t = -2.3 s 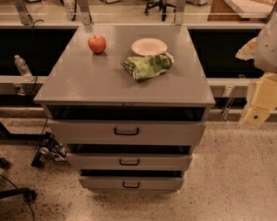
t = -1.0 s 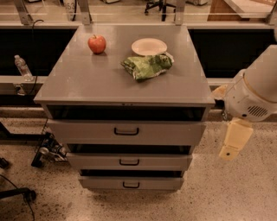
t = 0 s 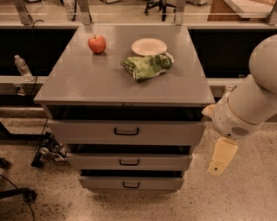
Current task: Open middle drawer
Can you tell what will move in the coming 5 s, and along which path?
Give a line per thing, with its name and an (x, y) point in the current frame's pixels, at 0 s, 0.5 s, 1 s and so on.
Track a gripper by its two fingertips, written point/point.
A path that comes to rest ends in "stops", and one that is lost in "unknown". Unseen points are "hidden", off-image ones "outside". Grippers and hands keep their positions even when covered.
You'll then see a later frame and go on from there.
robot gripper: (203, 112)/(213, 173) (196, 127)/(201, 186) (187, 141)/(188, 195) (179, 150)/(178, 201) (176, 153)/(175, 202) (168, 160)/(167, 204) (165, 160)/(163, 204) (163, 157)/(162, 202) (161, 154)/(163, 199) (161, 151)/(163, 196) (161, 150)/(163, 194)

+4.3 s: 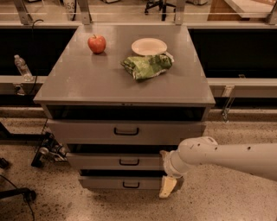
robot gripper: (161, 152)/(163, 197) (161, 150)/(163, 195) (159, 148)/(163, 192) (158, 146)/(165, 189) (160, 144)/(167, 184) (163, 143)/(169, 182) (164, 144)/(169, 182) (164, 146)/(170, 180) (166, 151)/(169, 177) (167, 155)/(169, 174) (168, 159)/(170, 174)

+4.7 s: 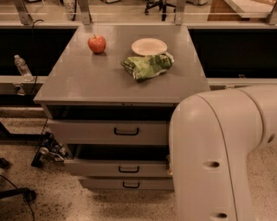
gray drawer with black handle: (129, 161) (129, 163) (129, 164) (129, 165) stops
robot gripper: (167, 157)/(169, 173) (169, 160)/(170, 175) (170, 164)/(172, 177) (171, 166)/(173, 178) (172, 167)/(174, 180) (173, 167)/(174, 181) (173, 167)/(174, 181) (173, 167)/(174, 182) (173, 167)/(174, 182) (174, 168)/(174, 185) (174, 169)/(174, 188)

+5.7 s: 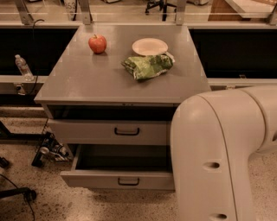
gray drawer with black handle: (129, 167) (129, 167) (129, 167) (129, 170) (129, 171) (129, 172) (129, 174) (129, 175) (129, 176) stops
robot gripper: (174, 170)/(176, 188) (174, 170)/(175, 188) (173, 170)/(173, 189) (173, 174)/(174, 192) (174, 176)/(174, 193) (174, 178)/(174, 194) (174, 181)/(175, 197) (176, 183)/(176, 199) (177, 185)/(177, 201) (178, 187)/(179, 204) (179, 188)/(179, 205)

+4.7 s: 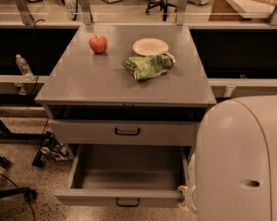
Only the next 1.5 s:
robot gripper: (179, 188)/(179, 205) (179, 188)/(179, 205) (179, 189)/(180, 210) (179, 190)/(181, 214)

